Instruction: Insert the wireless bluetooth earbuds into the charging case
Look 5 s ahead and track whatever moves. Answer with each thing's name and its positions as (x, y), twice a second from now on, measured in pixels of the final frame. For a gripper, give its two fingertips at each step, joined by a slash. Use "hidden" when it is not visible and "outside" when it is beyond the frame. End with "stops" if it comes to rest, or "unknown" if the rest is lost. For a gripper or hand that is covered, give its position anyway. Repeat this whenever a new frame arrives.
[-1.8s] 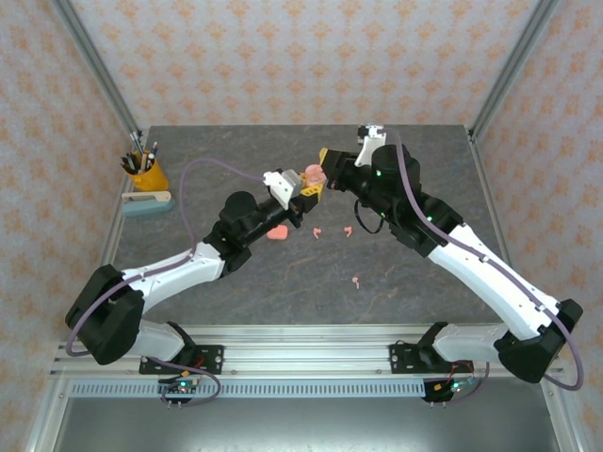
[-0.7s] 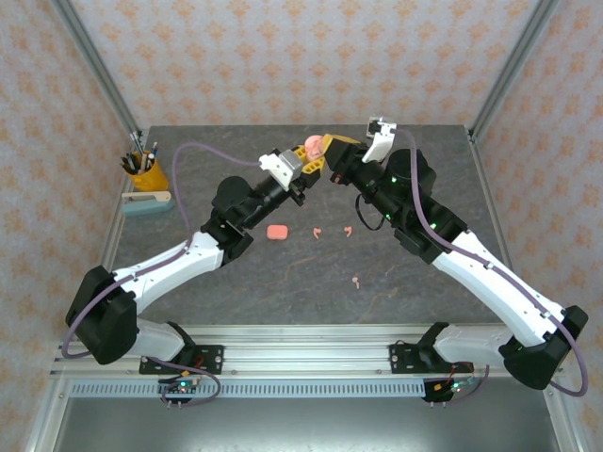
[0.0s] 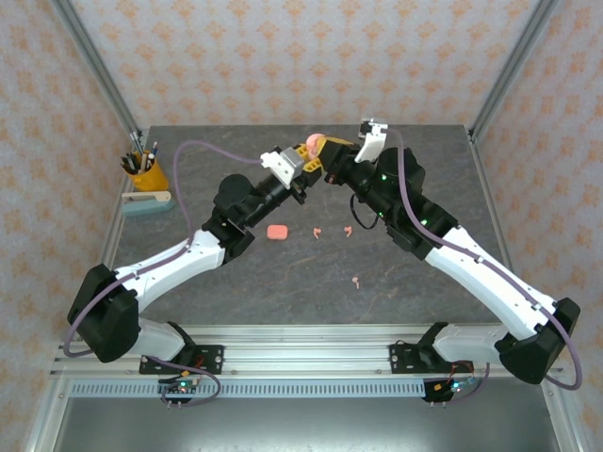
open pink charging case: (317, 146) (317, 147) (317, 147) (317, 149) (315, 147) (313, 146) (314, 147) (317, 157) (318, 167) (319, 176) (320, 184)
pink earbud: (318, 149) (318, 150) (318, 150) (318, 152) (317, 151) (315, 150) hidden (319, 162) (320, 169) (321, 178) (322, 186)
robot's left gripper: (318, 149)/(323, 155) (318, 150)/(324, 156) (318, 151)/(324, 156) (319, 152)/(325, 157) (317, 151)/(323, 156) (315, 150)/(321, 154) (317, 151)/(323, 156) (317, 160)/(323, 164) (313, 175)/(317, 180) (319, 183)/(322, 188) (323, 189)/(326, 194)
robot's right gripper: (322, 141)/(325, 141) (323, 142)/(325, 142) (325, 142)/(327, 142) (329, 148)/(330, 148) (327, 150)/(329, 150) (321, 149)/(324, 149) (310, 149)/(332, 150) (339, 143)/(362, 151) (348, 182)/(351, 183) (337, 195)/(337, 195) (330, 186)/(330, 186)

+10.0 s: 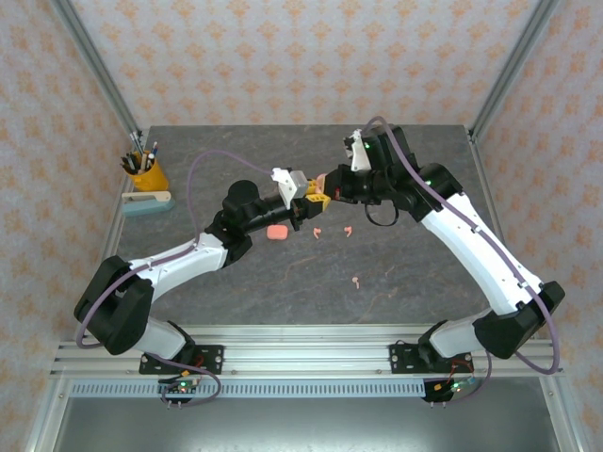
pink earbud: (324, 186) (324, 186) (316, 193) (316, 196) (317, 195) (318, 192) (319, 193) (319, 193) (319, 193) hidden (318, 191)
robot's left gripper: (326, 189)/(330, 194) (326, 190)/(329, 195) (317, 195)/(320, 201) (317, 199)/(319, 206) (321, 197)/(323, 204) stops
robot's right gripper: (324, 187)/(325, 187) (335, 185)/(336, 185) (349, 197)/(367, 202) (344, 187)/(346, 187) (329, 184)/(329, 184) (325, 188)/(325, 188) (321, 188)/(321, 188) (334, 195)/(334, 195) (316, 189)/(317, 189) (311, 192)/(311, 192) (326, 198)/(327, 198)

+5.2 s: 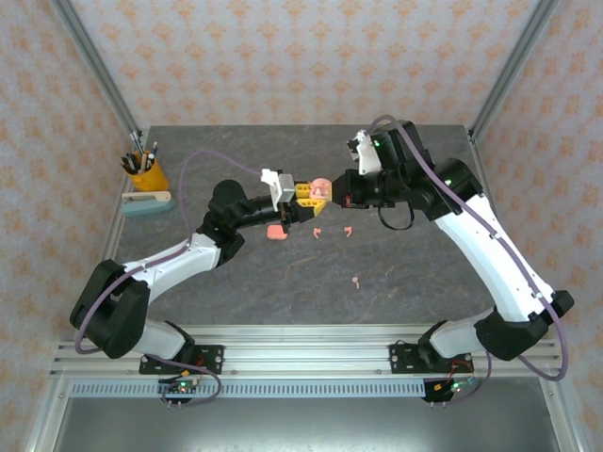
robot's right gripper: (332, 195)/(332, 195) (329, 192)/(342, 193) (321, 190)/(334, 191) (317, 188)/(330, 189) (311, 189)/(324, 189) (317, 189)/(324, 189) (321, 190)/(324, 189) (330, 185)/(346, 180) (328, 182)/(342, 180) (317, 188)/(328, 187) (315, 189)/(326, 188)

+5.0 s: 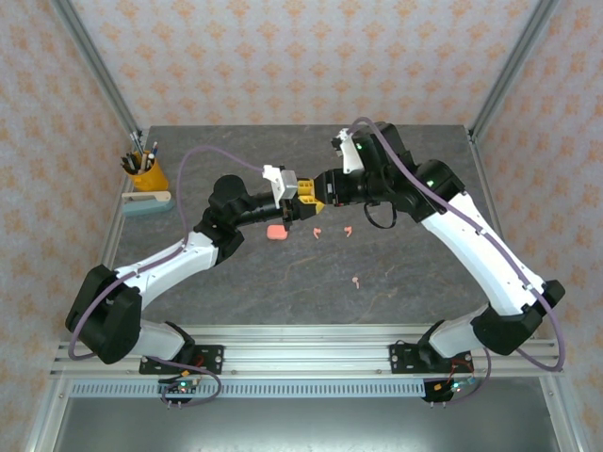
open pink charging case: (321, 186) (321, 186) (321, 186) (323, 186) (323, 186) (323, 185) (322, 171) (325, 161) (327, 162) (325, 158) (320, 163)
pink earbud: hidden hidden (319, 188) (321, 189) hidden (321, 187) (321, 173) (323, 165) (324, 165) (323, 161) (318, 166)
robot's left gripper: (325, 191)/(327, 197) (324, 191)/(326, 197) (324, 190)/(327, 196) (326, 191)/(328, 198) (326, 190)/(328, 197) (325, 188)/(327, 195) (323, 173)/(326, 181) (327, 162)/(329, 170) (328, 163)/(331, 172) (324, 158)/(327, 166) (321, 166)/(324, 173)
robot's right gripper: (315, 189)/(326, 188) (319, 188)/(322, 188) (323, 183)/(324, 183) (322, 181)/(329, 180) (321, 183)/(329, 182) (334, 178)/(346, 177) (377, 147)/(391, 150) (370, 149)/(384, 154) (368, 150)/(383, 154) (359, 148)/(375, 151) (336, 160)/(351, 160)

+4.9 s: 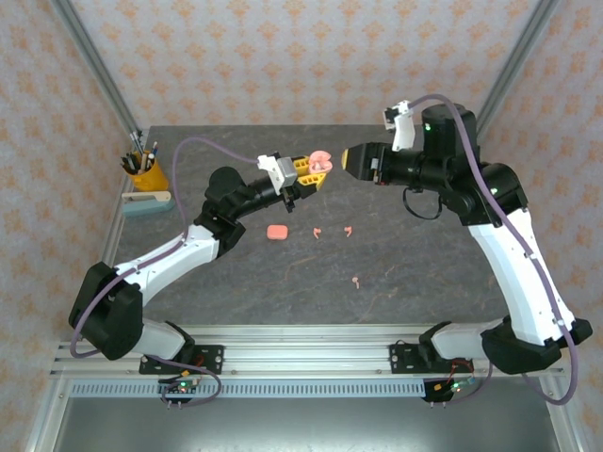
robot's right gripper: (344, 158)/(359, 159) (320, 162)/(334, 160) (313, 167)/(326, 163) (310, 170)/(323, 165) (314, 170)/(322, 167) (318, 166)/(322, 165) (322, 161)/(326, 160) (337, 149)/(341, 148) (331, 154)/(335, 153) (326, 160)/(330, 159) (330, 157)/(345, 154)

